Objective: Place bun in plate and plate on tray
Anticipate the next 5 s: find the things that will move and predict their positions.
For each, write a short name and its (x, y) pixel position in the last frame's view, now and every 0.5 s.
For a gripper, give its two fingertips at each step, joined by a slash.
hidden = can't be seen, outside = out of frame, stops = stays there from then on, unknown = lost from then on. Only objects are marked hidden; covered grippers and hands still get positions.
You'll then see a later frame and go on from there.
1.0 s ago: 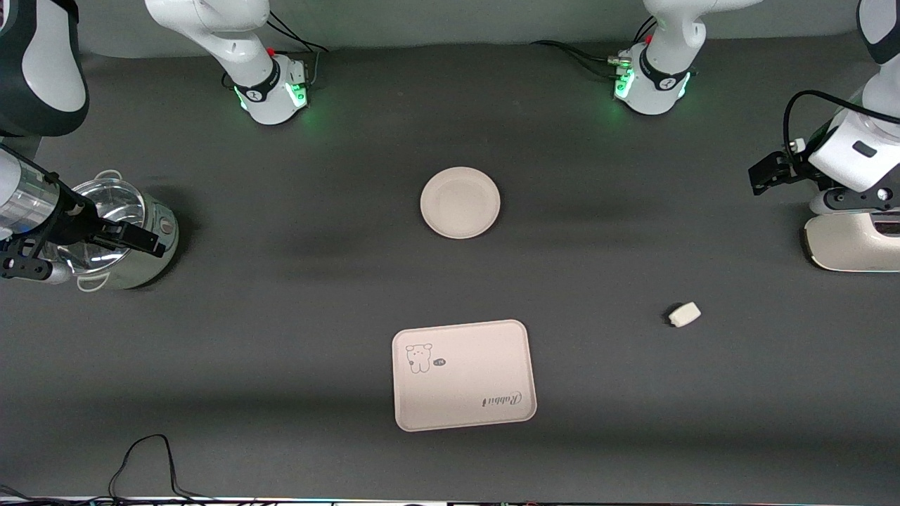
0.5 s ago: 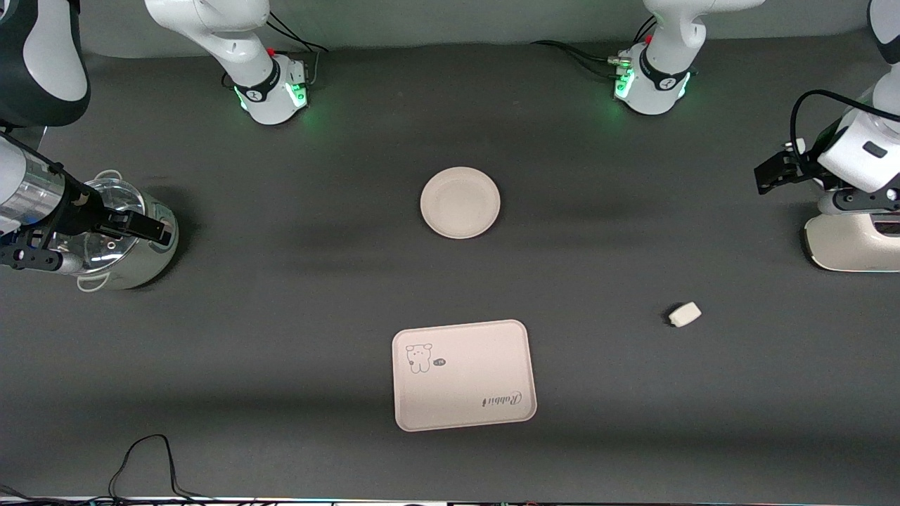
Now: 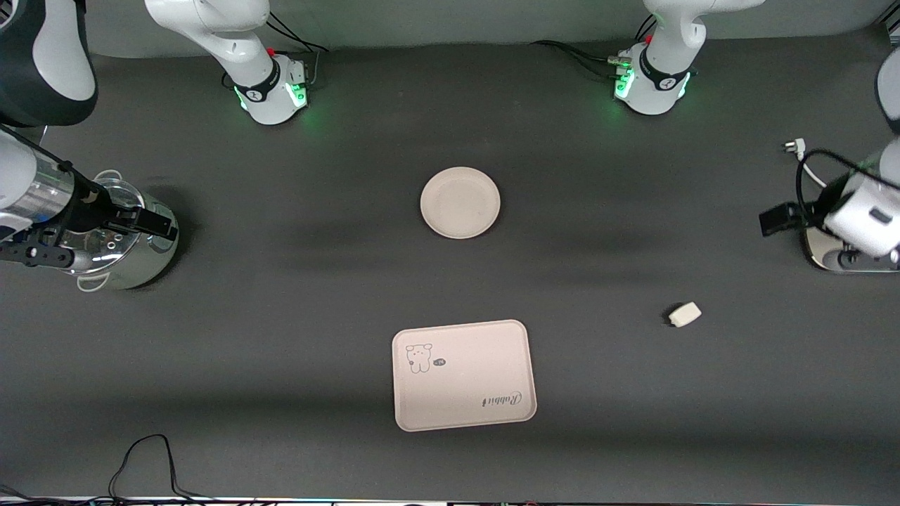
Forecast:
white bun: (685, 315) (685, 315) (685, 315) (687, 316) (689, 318) (692, 319) (646, 293) (607, 270) hidden hidden hidden
robot's left gripper: (766, 233)/(825, 229) (748, 307)/(801, 309) (692, 327)/(735, 332) (668, 314)/(707, 318) (673, 310)/(699, 312) (690, 314)/(694, 314) (691, 279)/(694, 279) (586, 257)/(590, 256) (509, 236)/(512, 235) (473, 214)/(476, 213) (459, 219)/(486, 208)
robot's right gripper: (131, 230)/(175, 235) (157, 229)/(203, 231) (154, 228)/(200, 231) (157, 229)/(202, 232) (224, 225)/(265, 228) (319, 222)/(357, 223) (350, 218)/(387, 218) (369, 223)/(404, 223) (379, 220)/(413, 219) stops

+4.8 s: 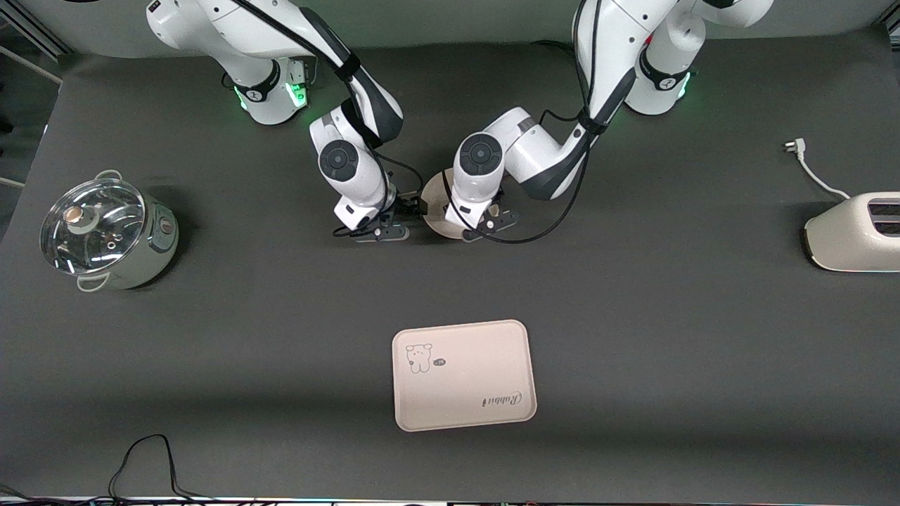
white bun: hidden hidden (464, 201) (465, 204) (463, 234) (455, 328) (460, 356) (466, 378) (471, 396) stops
round beige plate: (460, 202) (460, 202) (460, 202) (463, 205) (457, 237) (447, 328) (452, 357) (459, 381) (464, 401) stops
robot's left gripper: (463, 215)/(479, 208) (466, 227)/(500, 211) (552, 253)/(592, 237) (687, 268)/(733, 261) (756, 244)/(809, 239) (767, 225)/(823, 219) (766, 225)/(823, 220) (763, 226)/(819, 221) (762, 226)/(819, 222) (761, 224)/(818, 220) (774, 205)/(833, 200)
robot's right gripper: (385, 218)/(419, 216) (390, 215)/(423, 213) (411, 206)/(438, 203) (424, 206)/(427, 206) (419, 232)/(421, 231) (404, 317)/(406, 317) (413, 381)/(416, 381) (376, 363)/(408, 368) (173, 295)/(223, 298) (108, 212)/(157, 215) (125, 198)/(173, 199)

